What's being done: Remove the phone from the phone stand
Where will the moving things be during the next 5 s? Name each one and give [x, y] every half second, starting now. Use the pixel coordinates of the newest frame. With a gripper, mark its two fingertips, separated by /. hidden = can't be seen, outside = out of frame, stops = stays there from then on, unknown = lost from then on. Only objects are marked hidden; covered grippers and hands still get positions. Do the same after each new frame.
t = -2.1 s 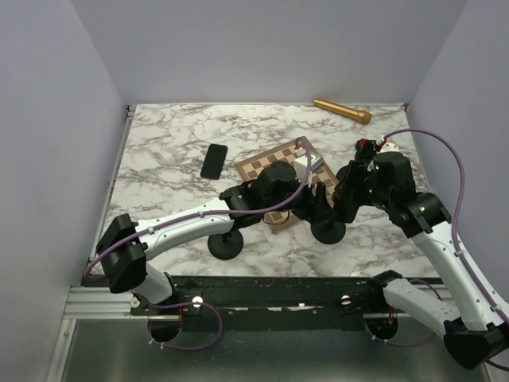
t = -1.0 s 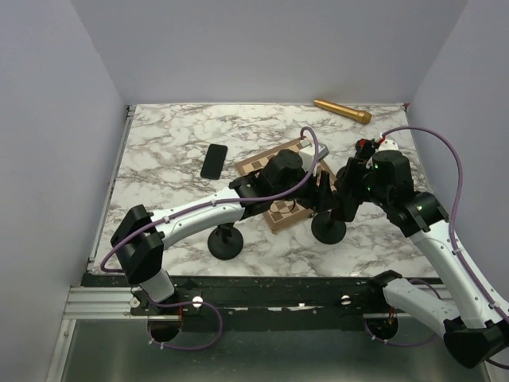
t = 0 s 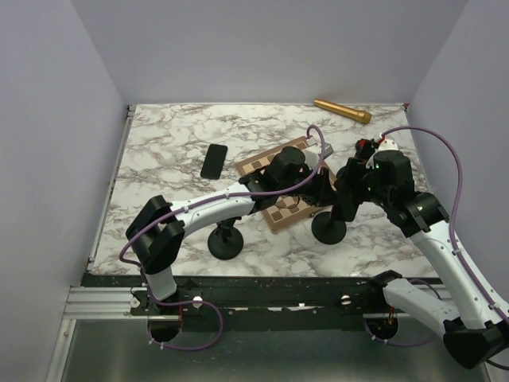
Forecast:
purple-edged black phone: [347, 201] [343, 206] [342, 207] [342, 206] [342, 205] [338, 205] [334, 206] [335, 207] [338, 206] stops
black round-base phone stand: [332, 220] [328, 224] [327, 225] [326, 224] [327, 223] [323, 224] [320, 226] [323, 227] [328, 227] [331, 227] [327, 225]
robot's left gripper: [337, 199]/[340, 201] [331, 205]/[333, 208] [331, 206]/[334, 208] [331, 200]/[339, 205] [335, 203]/[337, 204] [328, 205]/[330, 206] [323, 207]/[324, 209] [320, 210]/[321, 212] [325, 211]/[327, 213] [329, 207]/[331, 209] [319, 206]/[330, 215]
robot's right gripper: [336, 183]/[359, 185] [331, 190]/[352, 188] [330, 190]/[351, 189] [331, 188]/[353, 188] [331, 187]/[353, 187] [332, 188]/[354, 189] [323, 191]/[343, 188] [318, 195]/[333, 188] [323, 190]/[339, 186] [328, 194]/[352, 191] [328, 192]/[353, 190]

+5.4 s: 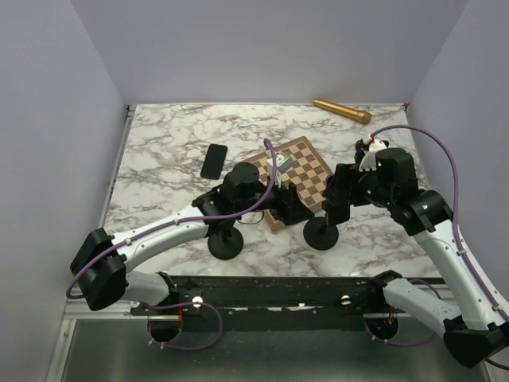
purple-edged black phone: [338, 204] [338, 203] [337, 203] [334, 204] [334, 204] [335, 203] [327, 204] [319, 206] [313, 210] [309, 213] [331, 197]
black round-base phone stand: [324, 224] [323, 224] [323, 224] [321, 224] [321, 224] [320, 224] [314, 226] stops
robot's left gripper: [303, 204]/[315, 215] [298, 209]/[311, 219] [300, 209]/[313, 218] [304, 207]/[316, 215] [321, 201]/[329, 207] [327, 203]/[329, 205] [317, 205]/[319, 207] [313, 206]/[315, 208] [313, 208]/[314, 210] [315, 205]/[316, 208] [305, 197]/[315, 208]
robot's right gripper: [325, 192]/[351, 189] [326, 188]/[352, 185] [320, 190]/[346, 186] [320, 188]/[344, 187] [322, 189]/[345, 189] [324, 186]/[348, 187] [320, 186]/[343, 186] [309, 192]/[330, 185] [305, 197]/[323, 188] [295, 208]/[306, 197] [318, 186]/[335, 179]

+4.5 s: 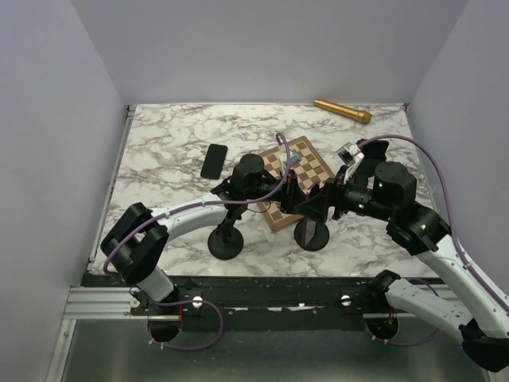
purple-edged black phone: [309, 213] [331, 197] [329, 195] [322, 189] [320, 189] [313, 186] [271, 168] [194, 138] [190, 142] [188, 151] [193, 155]
robot's left gripper: [315, 205]/[317, 207] [304, 197]/[315, 208] [285, 190]/[298, 204] [305, 196]/[317, 207] [317, 194]/[321, 197] [314, 195]/[314, 195] [270, 170]/[270, 170] [194, 142]/[194, 142] [189, 143]/[189, 143] [187, 151]/[187, 151] [194, 157]/[194, 157]
robot's right gripper: [296, 207]/[307, 196] [318, 186]/[335, 179] [318, 181]/[337, 177] [310, 177]/[328, 175] [307, 177]/[323, 177] [304, 176]/[321, 177] [328, 160]/[346, 161] [340, 161]/[360, 164] [342, 160]/[363, 163] [339, 156]/[361, 160] [340, 155]/[361, 160]

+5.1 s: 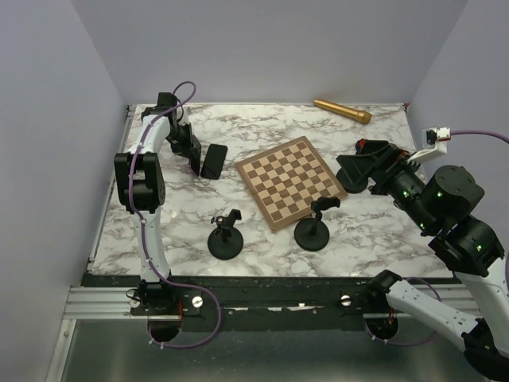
black round-base phone stand: [357, 170] [357, 170] hidden hidden [357, 170] [357, 170] [357, 170] [357, 170] [357, 171] [362, 178] [368, 191]
black phone: [370, 158] [370, 158] [370, 158] [370, 158] [370, 158] [370, 158] [370, 158] [370, 158] [369, 159] [374, 165] [383, 175]
robot's left gripper: [195, 157]/[195, 157] [194, 157]/[198, 156] [186, 159]/[203, 154] [180, 153]/[201, 147] [208, 140]/[232, 139] [240, 146]/[263, 156] [249, 145]/[271, 158] [250, 146]/[272, 158] [256, 148]/[276, 161] [278, 160]/[292, 174] [308, 171]/[316, 178]
robot's right gripper: [340, 155]/[361, 160] [339, 156]/[360, 161] [336, 159]/[357, 165] [322, 171]/[349, 178] [353, 159]/[384, 170] [366, 146]/[394, 155] [365, 142]/[392, 148] [359, 145]/[384, 148] [359, 144]/[381, 147] [359, 158]/[381, 165] [373, 170]/[396, 179]

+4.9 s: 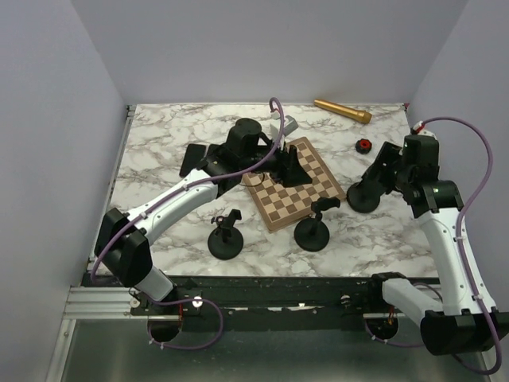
black round-base phone stand: [369, 189] [366, 200] [357, 201] [348, 207] [348, 208] [349, 209] [350, 209] [351, 210] [349, 210] stops
black phone: [384, 174] [377, 182] [368, 188] [363, 197] [363, 197] [364, 197] [365, 197] [367, 199] [363, 196] [358, 194] [356, 193]
robot's left gripper: [304, 172]/[312, 179] [328, 176]/[334, 182] [343, 182]/[347, 192] [354, 191]/[355, 198] [354, 192]/[355, 197] [358, 189]/[359, 192] [361, 187]/[363, 190] [361, 188]/[363, 191] [359, 188]/[362, 191] [353, 187]/[354, 190] [351, 187]/[351, 190]
robot's right gripper: [369, 169]/[392, 178] [363, 179]/[385, 186] [357, 180]/[379, 186] [352, 184]/[374, 188] [352, 184]/[374, 187] [358, 180]/[380, 185] [360, 174]/[384, 183] [361, 174]/[386, 185] [360, 174]/[384, 180] [354, 173]/[376, 176] [345, 174]/[367, 173]

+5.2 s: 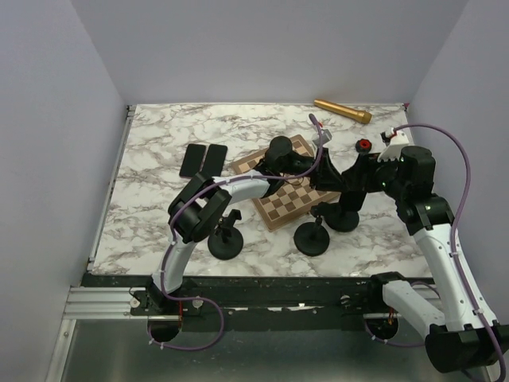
black round-base phone stand: [346, 208] [346, 209] [347, 209] [349, 207] [349, 207] [349, 207] [349, 208] [348, 208] [349, 209] [350, 213] [352, 219]
black phone: [355, 193] [355, 194] [356, 194] [359, 190] [360, 189] [360, 190] [359, 192] [357, 193] [355, 195] [347, 203] [339, 213]
robot's left gripper: [349, 186]/[349, 188] [346, 186]/[346, 188] [352, 189]/[353, 192] [349, 183]/[352, 185] [353, 185]/[356, 187] [354, 185]/[357, 187] [354, 185]/[357, 188] [351, 190]/[353, 193] [349, 193]/[349, 196] [347, 193]/[347, 196] [354, 198]/[354, 202]
robot's right gripper: [342, 173]/[362, 171] [341, 178]/[360, 175] [343, 178]/[370, 181] [358, 178]/[387, 183] [352, 171]/[382, 174] [351, 173]/[380, 177] [353, 171]/[377, 174] [348, 179]/[372, 178] [343, 181]/[366, 178] [341, 183]/[363, 178] [328, 189]/[346, 182]

